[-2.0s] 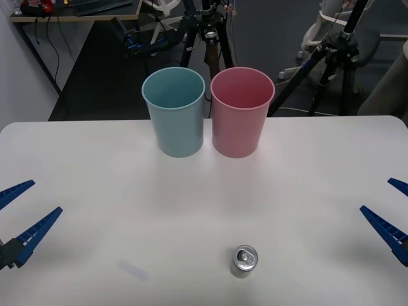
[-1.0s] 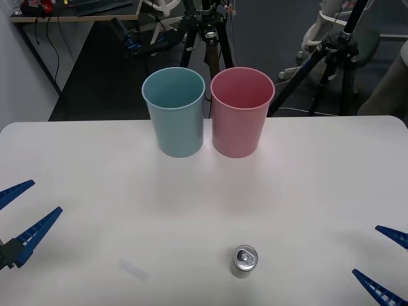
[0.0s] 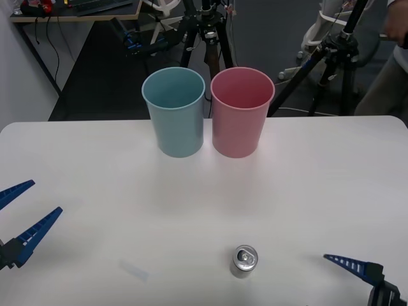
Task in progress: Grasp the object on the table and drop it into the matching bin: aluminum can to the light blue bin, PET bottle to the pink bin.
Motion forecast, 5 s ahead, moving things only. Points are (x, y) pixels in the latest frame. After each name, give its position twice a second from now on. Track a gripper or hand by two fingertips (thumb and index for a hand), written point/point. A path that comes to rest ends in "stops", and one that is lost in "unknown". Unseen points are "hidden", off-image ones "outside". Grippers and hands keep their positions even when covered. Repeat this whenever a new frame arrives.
silver aluminum can: (244, 261) (244, 261) (244, 261) (244, 261) (244, 261) (243, 261) (240, 261) (241, 258) (246, 246) (258, 216) (259, 173)
human hand on the left: (404, 34)/(400, 46) (395, 31)/(389, 44) (387, 28)/(380, 42) (382, 27)/(375, 40) (377, 24)/(371, 38) (375, 24)/(369, 37) (375, 24)/(369, 36) (377, 21)/(371, 34) (383, 12)/(377, 25) (388, 4)/(382, 17) outside
human hand on the right: outside outside (405, 42)/(404, 49) (400, 38)/(397, 45) (397, 34)/(393, 41) (395, 33)/(391, 40) (395, 33)/(391, 40) (397, 31)/(392, 38) (401, 27)/(398, 33) (404, 23)/(402, 29) outside
robot's right gripper: outside/(328, 260) (282, 303)/(298, 257) (256, 295)/(273, 251) (240, 290)/(258, 247) (227, 281)/(246, 240) (220, 276)/(239, 235) (224, 264)/(232, 247) (228, 256)/(229, 253) (232, 243)/(234, 240) (245, 211)/(247, 208) (251, 162)/(254, 159)

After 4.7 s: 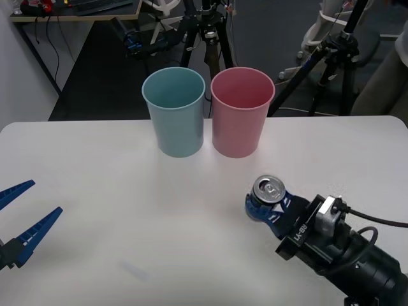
silver aluminum can: (265, 198) (253, 151) (229, 112) (205, 74) (195, 71) (185, 71) (176, 70) hidden hidden hidden hidden
robot's right gripper: (250, 190)/(253, 188) (241, 141)/(243, 138) (212, 100)/(215, 98) (194, 64)/(197, 63) (180, 43)/(183, 42) (172, 43)/(175, 43) (158, 46)/(180, 40) (149, 49)/(187, 38) (155, 54)/(193, 40) (181, 94)/(218, 73) (235, 136)/(265, 109)

